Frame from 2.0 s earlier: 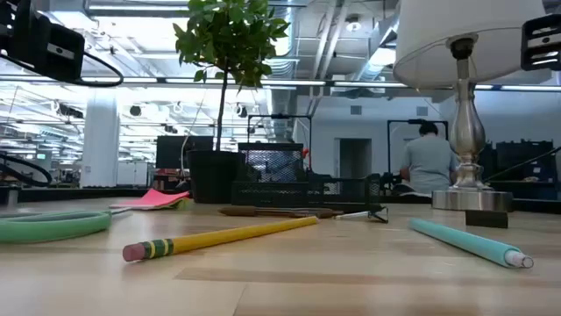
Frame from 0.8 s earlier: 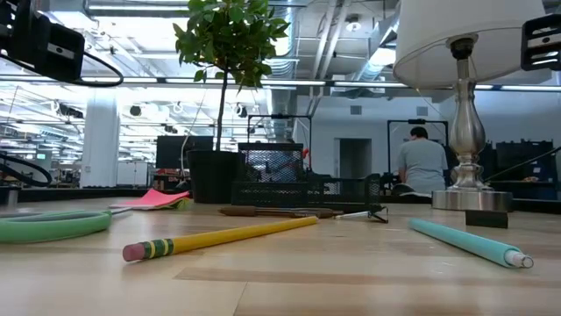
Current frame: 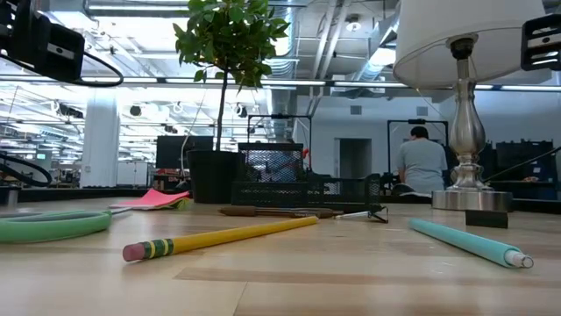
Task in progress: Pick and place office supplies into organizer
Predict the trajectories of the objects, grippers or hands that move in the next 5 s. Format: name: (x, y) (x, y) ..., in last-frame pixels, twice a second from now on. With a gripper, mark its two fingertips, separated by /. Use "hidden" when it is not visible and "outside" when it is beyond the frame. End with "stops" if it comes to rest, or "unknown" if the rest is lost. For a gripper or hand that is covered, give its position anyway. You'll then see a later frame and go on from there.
robot's left gripper: (17, 5)/outside (17, 5)/outside outside (115, 32)/(86, 13) (145, 57)/(124, 35) (148, 51)/(129, 26) (148, 157)/(156, 149) (146, 177)/(151, 172) (154, 184)/(160, 180) (157, 202)/(163, 199) (161, 209)/(164, 209)

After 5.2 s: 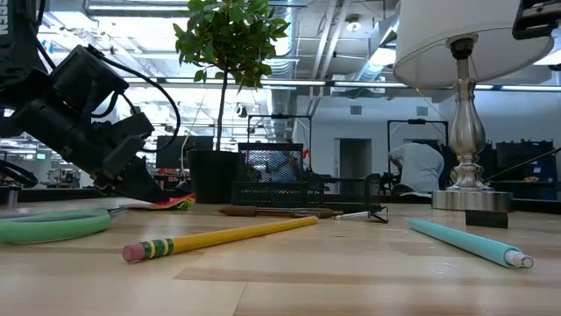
pink sticky note pad: (158, 202) (174, 201) (191, 196) (206, 185) (217, 169) (274, 131) (329, 140) (329, 177) (333, 195) stops
robot's left gripper: (164, 208)/(164, 208) (184, 194)/(184, 194) (191, 186)/(191, 186) (212, 161)/(212, 161) (214, 150)/(214, 150) (281, 74)/(281, 73) (331, 120)/(331, 120) (327, 140)/(328, 140) (332, 129)/(341, 127) (336, 73)/(338, 70) (221, 24)/(215, 16)
robot's right gripper: outside (485, 25)/(471, 40) (459, 41)/(450, 55) (456, 54)/(447, 67) (456, 54)/(447, 67) (438, 58)/(434, 69) (438, 55)/(433, 67) (438, 55)/(434, 67) (441, 53)/(436, 65) (463, 5)/(451, 22) outside/(431, 8)

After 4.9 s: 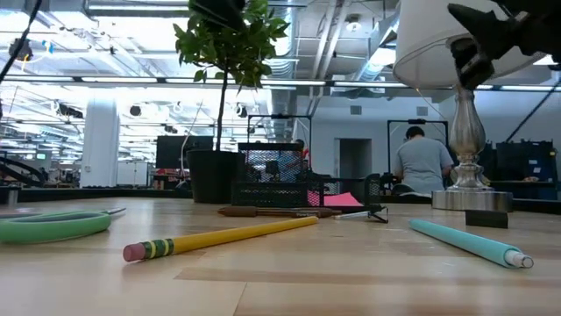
black binder clip: (366, 215) (366, 215) (366, 215) (366, 215) (366, 215) (366, 215) (341, 183) (309, 143) (283, 120) (276, 163) (270, 190)
robot's left gripper: (238, 25)/(233, 18) (178, 62)/(174, 61) outside outside outside (143, 10)/(141, 7) (146, 15)/(143, 13) stops
robot's right gripper: outside/(447, 8) (383, 68)/(379, 78) (358, 141)/(356, 147) (335, 145)/(336, 152) (374, 178)/(368, 182) (381, 215)/(378, 214) (373, 232)/(374, 229) (363, 218)/(364, 218) (278, 108)/(284, 111) (280, 166)/(286, 162) (260, 177)/(271, 170)

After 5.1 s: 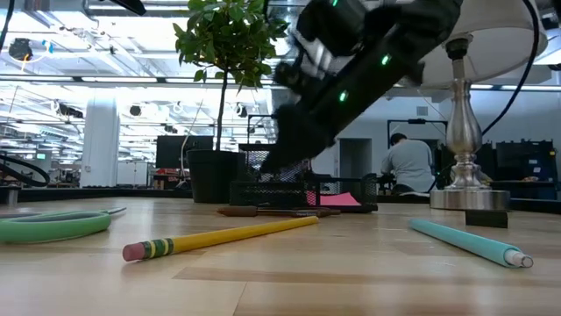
black binder clip: (486, 219) (486, 219) (486, 219) (486, 219) (486, 219) (486, 219) (487, 219) (488, 219) (414, 185) (288, 129) (266, 129)
robot's right gripper: (260, 167)/(271, 162) (349, 122)/(347, 125) (502, 169)/(468, 165) (543, 177)/(474, 172) (515, 192)/(452, 185) (523, 232)/(457, 219) (523, 235)/(456, 223) (515, 236)/(472, 231) (416, 196)/(389, 187) (270, 127)/(268, 119) (265, 131)/(266, 125)

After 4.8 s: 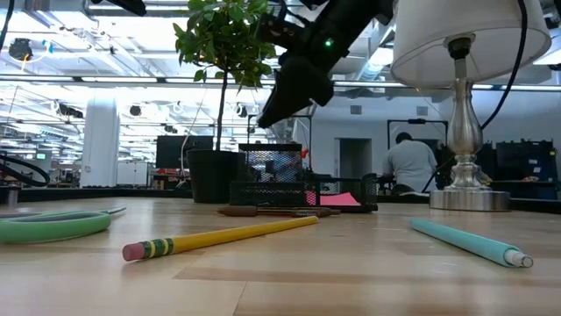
black binder clip: (260, 120) (270, 150) (261, 194) stops
robot's left gripper: (146, 15)/(145, 12) (146, 15)/(145, 11) (135, 46)/(133, 42) (52, 179)/(44, 180) (57, 188)/(52, 191) (79, 113)/(83, 106) (32, 196)/(32, 197) (29, 200)/(29, 203) (30, 205)/(30, 213) (39, 204)/(41, 207) (41, 214)/(41, 222)
robot's right gripper: (261, 125)/(261, 120) (268, 135)/(271, 130) (292, 127)/(293, 124) (295, 110)/(297, 110) (296, 110)/(298, 110) (297, 115)/(298, 113) (284, 109)/(285, 107) stops

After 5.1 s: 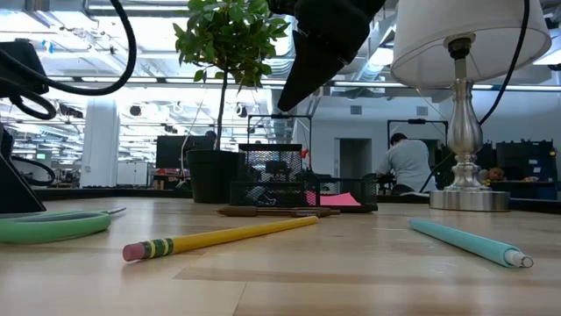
red eraser: hidden hidden hidden (42, 207) (112, 162) (242, 140) (260, 168) (266, 195) stops
robot's left gripper: (40, 218)/(40, 225) (50, 227)/(49, 224) (45, 232)/(41, 233) (57, 233)/(57, 234) (134, 162)/(137, 163) (269, 129)/(272, 129) (272, 170)/(274, 171) (274, 171)/(280, 174) (297, 151)/(302, 148) (208, 42)/(209, 36) (84, 95)/(79, 83)
robot's right gripper: (281, 108)/(283, 108) (281, 107)/(282, 107) (281, 106)/(283, 106) (287, 99)/(288, 102) (354, 90)/(350, 99) (361, 83)/(358, 94) (365, 93)/(362, 102) (365, 93)/(362, 102) (369, 96)/(366, 103) (384, 68)/(381, 72) (350, 48)/(357, 51)

